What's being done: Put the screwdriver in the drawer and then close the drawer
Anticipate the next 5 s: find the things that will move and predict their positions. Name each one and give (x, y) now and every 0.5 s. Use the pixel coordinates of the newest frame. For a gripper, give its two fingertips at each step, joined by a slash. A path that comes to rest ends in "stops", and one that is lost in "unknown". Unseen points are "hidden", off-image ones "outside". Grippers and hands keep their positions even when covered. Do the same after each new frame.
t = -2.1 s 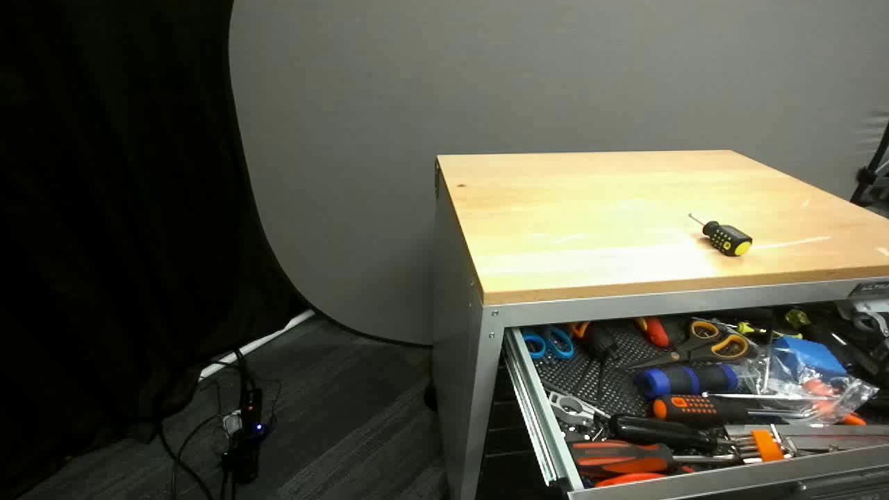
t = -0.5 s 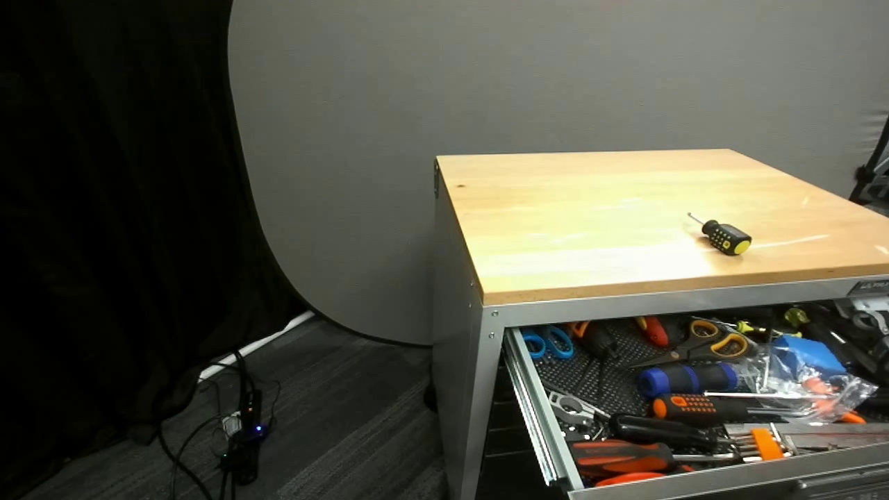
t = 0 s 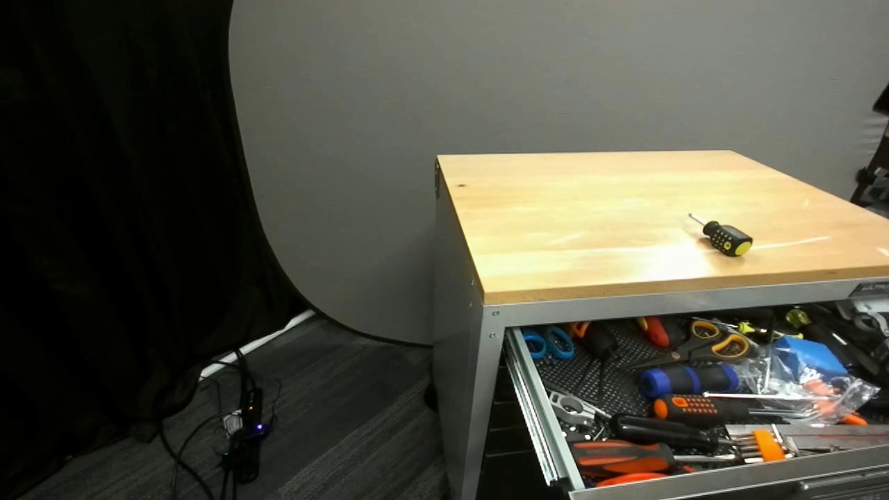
gripper: outside outside/(853, 190) outside/(874, 191) outside/(888, 198) outside/(888, 202) outside/(861, 210) (871, 209)/(802, 207) (814, 217)/(752, 214) (768, 230)/(712, 227) (742, 238)/(703, 239) (744, 242)/(723, 242)

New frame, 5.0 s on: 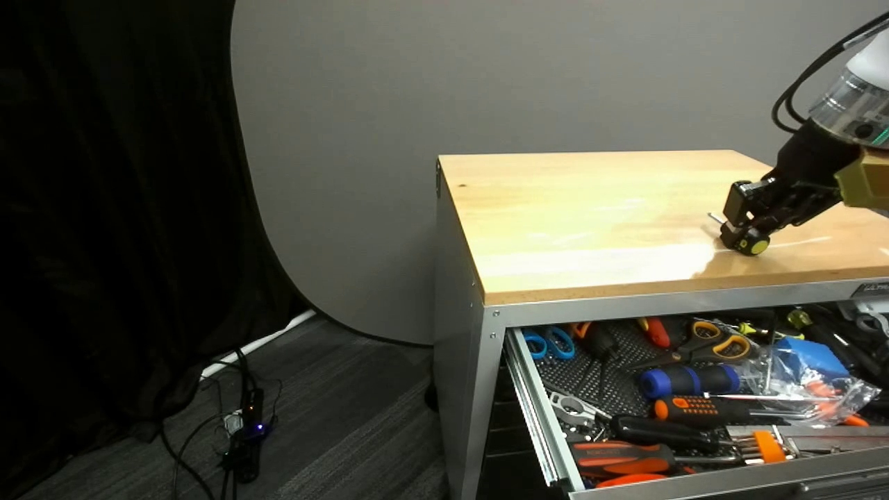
stubby black and yellow screwdriver: (740, 236) (821, 265) (823, 329) (818, 392) (801, 401) (786, 408) (786, 408) (782, 404) (761, 385) (730, 354) (700, 325)
black-fronted metal tool drawer: (725, 400) (725, 400) (725, 400) (725, 400) (725, 400) (725, 400) (725, 400) (723, 397) (710, 381) (690, 352) (671, 326)
gripper: (744, 242)/(723, 242) (826, 269)/(800, 270) (865, 316)/(836, 318) (888, 359)/(838, 363) outside outside outside outside outside (855, 410)/(850, 409) (810, 378)/(805, 377)

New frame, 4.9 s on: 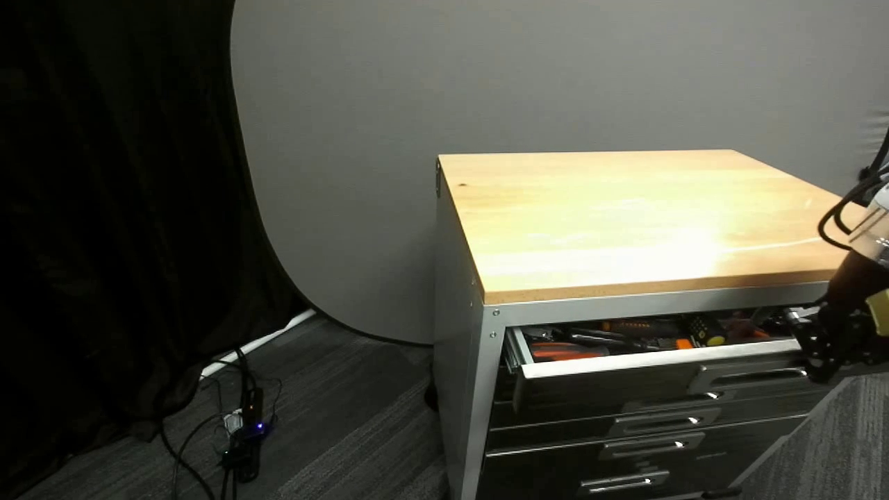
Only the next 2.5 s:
stubby black and yellow screwdriver: (703, 328) (685, 308) hidden hidden hidden hidden
black-fronted metal tool drawer: (672, 328) (659, 312) (651, 301) stops
gripper: (814, 379)/(810, 379) (781, 358)/(776, 357) (765, 346)/(761, 345) (794, 341)/(766, 337) outside/(849, 278) outside

